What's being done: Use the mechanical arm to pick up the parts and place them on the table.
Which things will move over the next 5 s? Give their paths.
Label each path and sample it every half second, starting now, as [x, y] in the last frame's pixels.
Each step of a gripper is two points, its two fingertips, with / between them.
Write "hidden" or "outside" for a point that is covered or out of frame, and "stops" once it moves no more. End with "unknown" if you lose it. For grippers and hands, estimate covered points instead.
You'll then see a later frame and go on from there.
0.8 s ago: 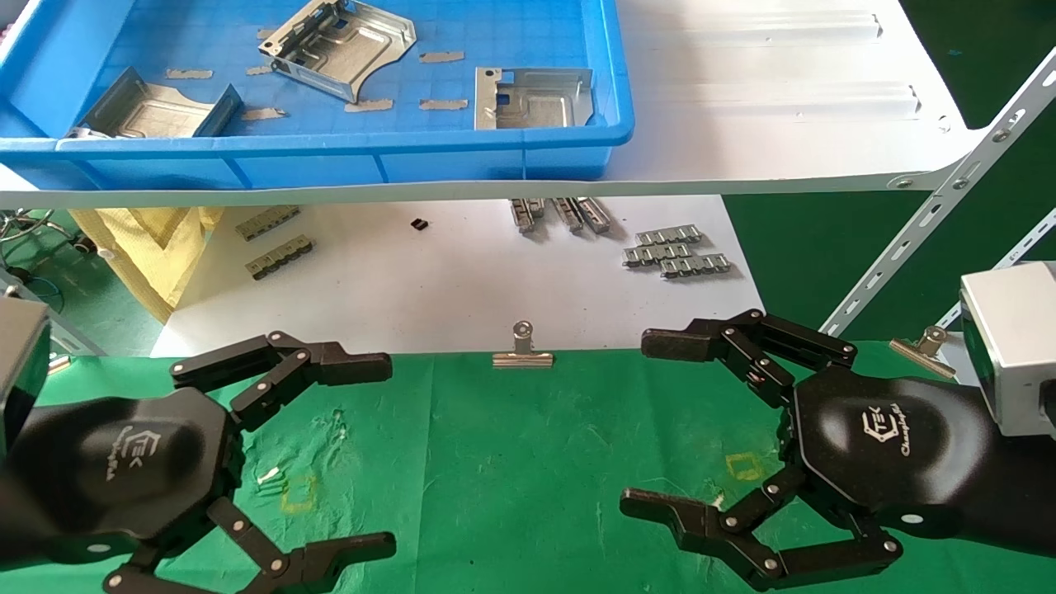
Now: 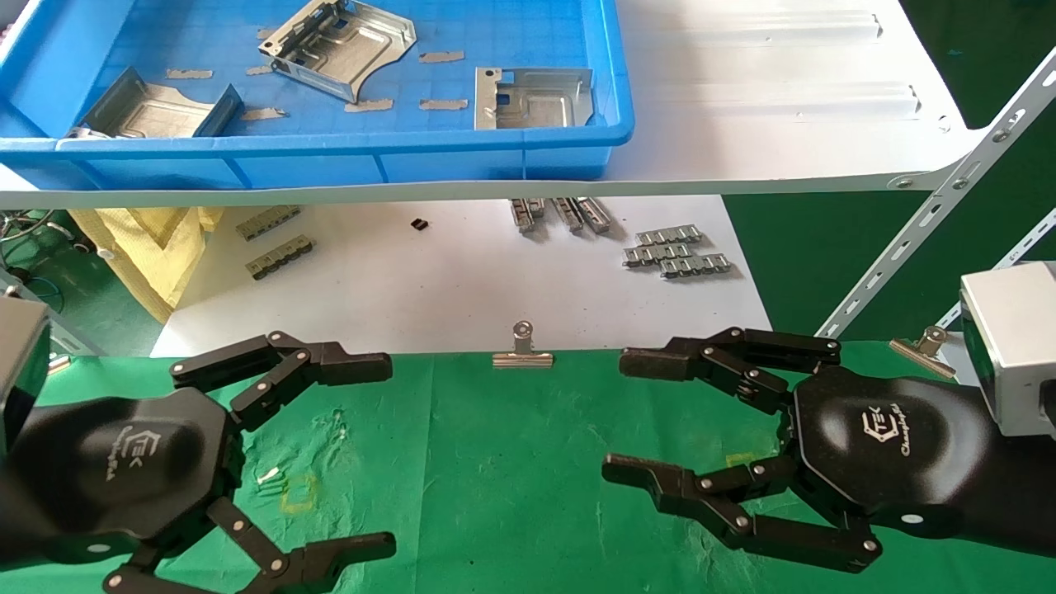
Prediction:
stamped metal bracket with curved cutout: [338, 46] [338, 46] [338, 46] [338, 46] [339, 47] [340, 48] [330, 43] [335, 80] [340, 116] [302, 361] [269, 513]
robot's left gripper: [390, 522]/[386, 375] [389, 478]/[382, 335] [398, 64]/outside outside [338, 9]/outside [327, 16]/outside outside outside [331, 47]/[325, 32] [315, 353]/[313, 339] [294, 469]/[295, 458]
robot's right gripper: [616, 472]/[625, 359] [606, 434]/[610, 386] [605, 415]/[606, 404] [605, 413]/[606, 405] [605, 413]/[606, 405] [605, 413]/[606, 405] [605, 413]/[606, 405] [605, 420]/[607, 399] [609, 450]/[615, 374] [623, 486]/[632, 350] [632, 500]/[641, 342]

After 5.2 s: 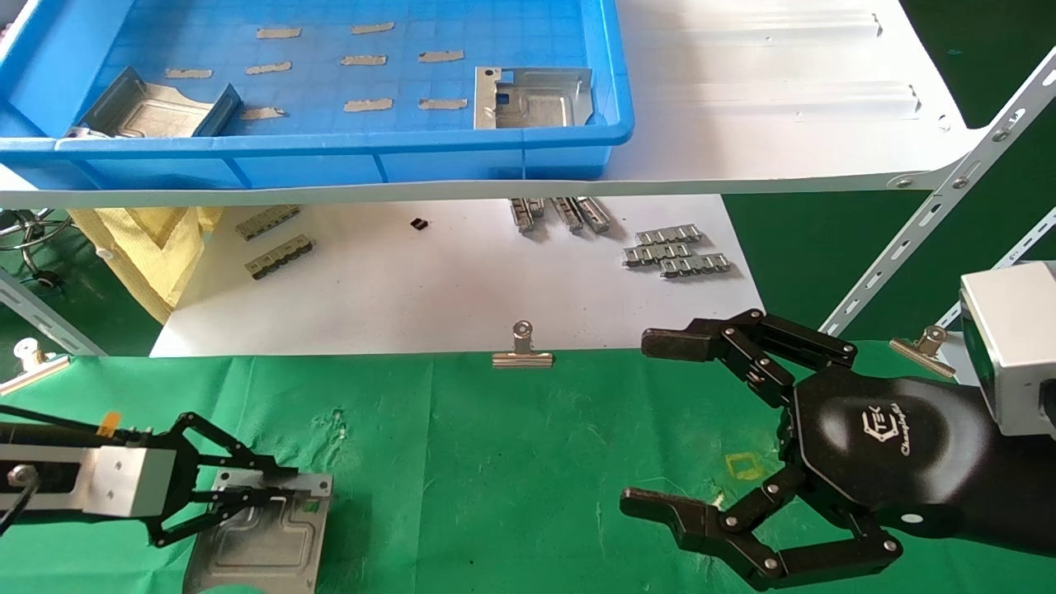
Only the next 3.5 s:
stamped metal bracket with curved cutout: [261, 535] [294, 497] stops
robot's left gripper: [294, 469]/[295, 458] [305, 440]/[305, 419] [307, 393]/[291, 350] [312, 400]/[288, 337] [338, 404]/[316, 328] [359, 418]/[342, 327] [377, 460]/[366, 344] [390, 528]/[387, 379]

